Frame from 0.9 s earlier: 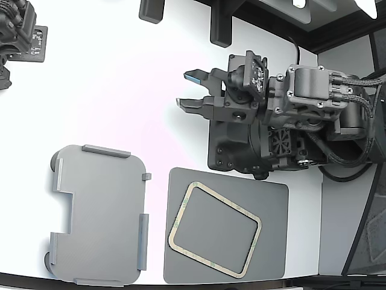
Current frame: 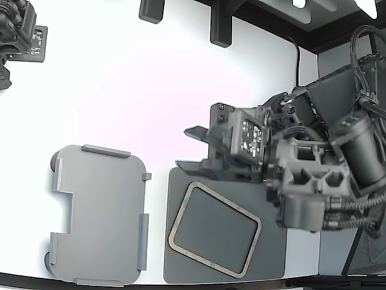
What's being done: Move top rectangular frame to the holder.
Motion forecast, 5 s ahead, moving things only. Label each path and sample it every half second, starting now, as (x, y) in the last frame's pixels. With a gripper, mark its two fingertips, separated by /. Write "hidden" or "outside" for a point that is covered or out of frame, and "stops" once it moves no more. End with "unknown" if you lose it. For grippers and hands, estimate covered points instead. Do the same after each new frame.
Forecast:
beige rectangular frame: (215, 230) (215, 230) (215, 230) (215, 230) (215, 230) (215, 230) (215, 230) (217, 232) (202, 250) (131, 231) (102, 221)
right gripper: (184, 132)/(176, 163) (204, 169)/(196, 192) (214, 191)/(206, 208) (211, 188)/(203, 204) (211, 187)/(203, 202) (210, 185)/(203, 199) (208, 184)/(203, 195) (207, 187)/(205, 194) (206, 196)/(204, 202) (158, 182)/(155, 187) (135, 181)/(133, 185)

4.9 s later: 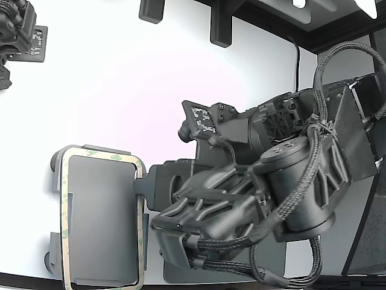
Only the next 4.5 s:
right gripper: (136, 180)/(133, 185) (132, 182)/(130, 188) (135, 181)/(132, 187) (138, 180)/(135, 186) (137, 177)/(134, 188) (127, 171)/(122, 183) (146, 102)/(137, 120) (169, 57)/(160, 82) (181, 69)/(175, 96) (182, 74)/(177, 100)

